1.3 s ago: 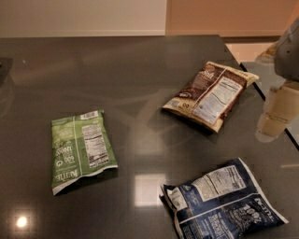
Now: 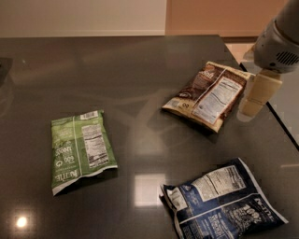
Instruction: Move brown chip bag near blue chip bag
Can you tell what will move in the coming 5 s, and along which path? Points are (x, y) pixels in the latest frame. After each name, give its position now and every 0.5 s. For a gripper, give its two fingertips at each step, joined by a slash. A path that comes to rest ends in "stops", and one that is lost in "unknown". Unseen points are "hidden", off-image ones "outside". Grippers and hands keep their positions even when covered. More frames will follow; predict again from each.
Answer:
brown chip bag: (210, 96) (210, 96) (210, 96) (210, 96) (210, 96) (210, 96) (209, 95) (203, 96) (198, 98) (196, 103) (198, 109)
robot gripper: (243, 119)/(245, 57) (234, 106)/(241, 58) (234, 94)/(242, 64) (231, 93)/(240, 67) (229, 93)/(237, 70) (227, 93)/(234, 73) (227, 88)/(230, 80) (225, 85)/(228, 80) (222, 84)/(224, 79) (222, 86)/(223, 80) (224, 89)/(226, 83)

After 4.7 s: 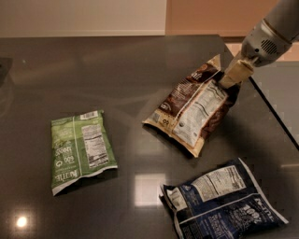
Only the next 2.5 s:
brown chip bag: (195, 105) (200, 111) (206, 116) (207, 119) (208, 123) (209, 127)
robot gripper: (221, 87)/(223, 81) (226, 90)/(228, 84) (232, 93)/(233, 87) (235, 97)/(236, 90) (236, 104)/(238, 91) (236, 110)/(239, 91)

